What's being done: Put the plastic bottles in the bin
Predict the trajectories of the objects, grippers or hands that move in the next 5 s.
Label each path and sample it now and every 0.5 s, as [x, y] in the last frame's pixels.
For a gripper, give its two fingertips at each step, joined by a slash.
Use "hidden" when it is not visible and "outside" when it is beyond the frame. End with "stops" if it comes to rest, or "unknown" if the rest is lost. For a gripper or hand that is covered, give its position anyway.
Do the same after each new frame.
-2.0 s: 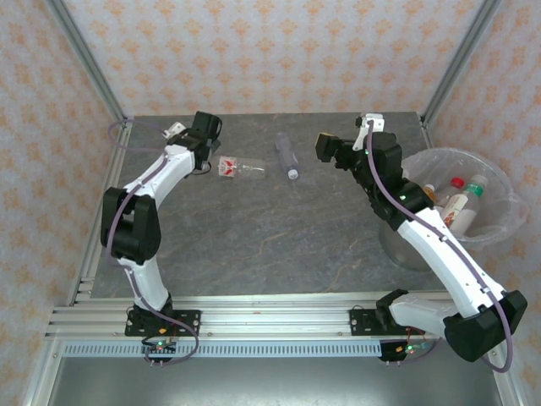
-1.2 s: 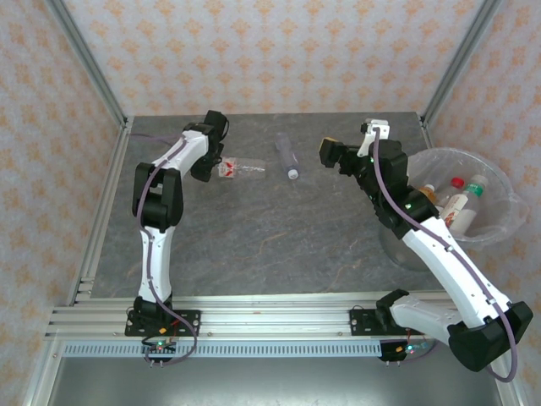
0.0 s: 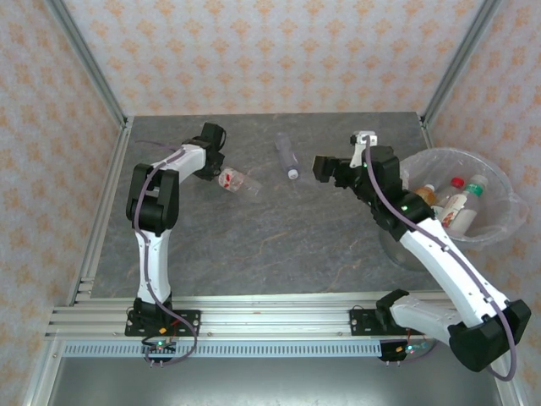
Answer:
clear bottle with red and white label: [236, 181] [249, 195] [253, 199] [265, 201] [264, 201] [265, 200] [271, 196] [289, 178] [323, 152] [388, 139] [442, 138]
robot's left gripper: [208, 173]/[212, 167] [225, 176]/[231, 171] [237, 172]/[243, 167] [251, 171]/[257, 167] [253, 168]/[259, 164] [247, 165]/[263, 155] [230, 149]/[253, 133] [195, 168]/[219, 151] [199, 179]/[224, 164] [203, 184]/[228, 169] [203, 184]/[228, 169]
robot's right gripper: [320, 158]/[352, 158] [282, 187]/[310, 186] [265, 206]/[289, 204] [253, 207]/[272, 212] [252, 203]/[264, 208] [255, 202]/[265, 205] [263, 204]/[273, 205] [277, 184]/[290, 183] [315, 154]/[330, 154] [381, 138]/[400, 142] [434, 142]/[455, 151]

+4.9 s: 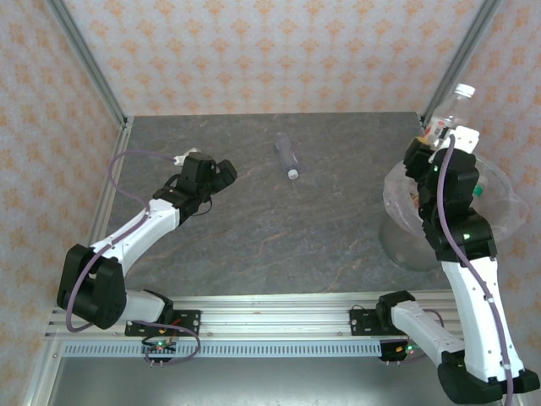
clear bottle with red and white label: [438, 134] [458, 154] hidden [441, 191] stops
robot's left gripper: [203, 184]/[228, 169] [203, 184]/[228, 169] [203, 185]/[228, 170] [203, 186]/[228, 171] [193, 187]/[219, 171] [184, 193]/[210, 176] [180, 194]/[206, 177] [176, 197]/[203, 179] stops
robot's right gripper: [423, 141]/[444, 148] [445, 156]/[467, 167] [435, 158]/[470, 177] [381, 144]/[417, 154] [309, 149]/[342, 146] [290, 159]/[321, 154] [276, 161]/[304, 156] [279, 159]/[305, 155] [276, 157]/[297, 154] [280, 158]/[296, 156] [281, 160]/[294, 158]

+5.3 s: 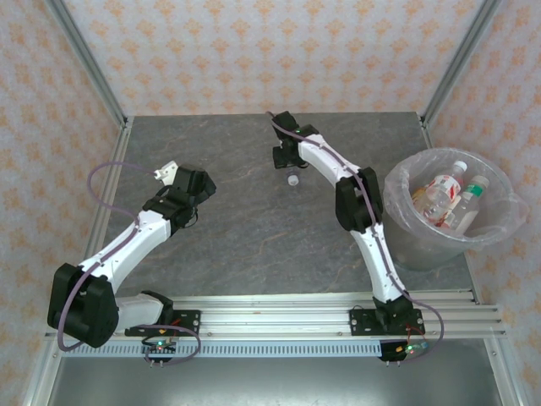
clear bottle with purple-blue label: [287, 159] [295, 167] [302, 174] [312, 170] [341, 157] [394, 145] [442, 140] hidden hidden hidden [433, 176]
robot's left gripper: [176, 198]/[202, 181] [177, 198]/[203, 181] [188, 191]/[214, 175] [201, 184]/[226, 170] [218, 182]/[242, 172] [220, 180]/[245, 172] [217, 181]/[242, 173] [214, 180]/[240, 172] [212, 177]/[236, 166] [210, 178]/[234, 166] [206, 178]/[231, 166]
robot's right gripper: [281, 163]/[293, 161] [289, 171]/[301, 169] [294, 175]/[306, 173] [302, 170]/[313, 167] [322, 160]/[336, 159] [391, 130]/[407, 132] [432, 132]/[448, 137] [482, 149]/[499, 157] [485, 177]/[505, 187] [451, 168]/[467, 177] [432, 155]/[455, 171]

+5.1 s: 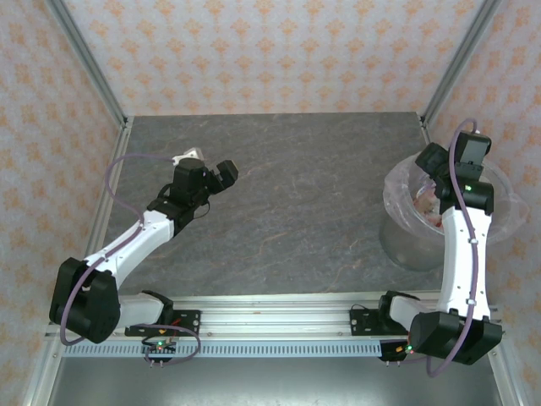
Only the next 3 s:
bin with clear plastic liner: [450, 206] [450, 206] [450, 206] [450, 206] [452, 207] [456, 208] [460, 210]
robot's left gripper: [206, 179]/[230, 167] [196, 180]/[221, 167] [134, 192]/[162, 172] [124, 209]/[152, 194] [146, 198]/[176, 190] [147, 195]/[177, 187] [156, 192]/[186, 186]
robot's right gripper: [432, 155]/[456, 172] [409, 138]/[437, 153] [334, 144]/[366, 144] [342, 191]/[371, 191] [345, 192]/[373, 191] [347, 192]/[375, 191] [352, 190]/[380, 190]

